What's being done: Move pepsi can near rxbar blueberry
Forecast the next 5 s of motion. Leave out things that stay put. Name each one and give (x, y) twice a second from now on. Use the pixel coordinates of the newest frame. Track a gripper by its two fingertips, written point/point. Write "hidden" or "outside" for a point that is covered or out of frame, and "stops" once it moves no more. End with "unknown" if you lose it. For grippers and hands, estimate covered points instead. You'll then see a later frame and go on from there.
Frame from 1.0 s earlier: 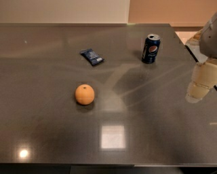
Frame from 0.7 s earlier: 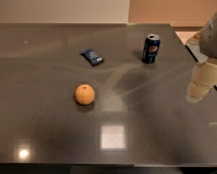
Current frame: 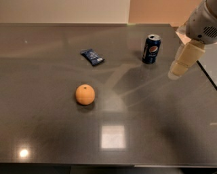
blue pepsi can: (151, 49) (151, 49) (151, 49) (151, 49) (151, 49) (151, 49) (151, 48) (147, 46) (136, 40) (122, 40) (111, 42)
robot gripper: (173, 77)/(177, 60) (159, 64)/(164, 50) (152, 55)/(156, 43) (150, 54)/(154, 42) (147, 52)/(151, 40) (145, 51)/(148, 39) (145, 48)/(147, 39) (142, 44)/(144, 38) (132, 39)/(134, 33) (117, 38)/(120, 32) (107, 40)/(109, 34)

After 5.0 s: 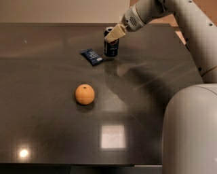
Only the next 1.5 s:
blue pepsi can: (111, 42) (110, 46) (110, 48) (111, 49)
robot gripper: (107, 40)/(109, 34) (105, 44)/(108, 38) (105, 47)/(108, 40) (106, 48)/(108, 40)

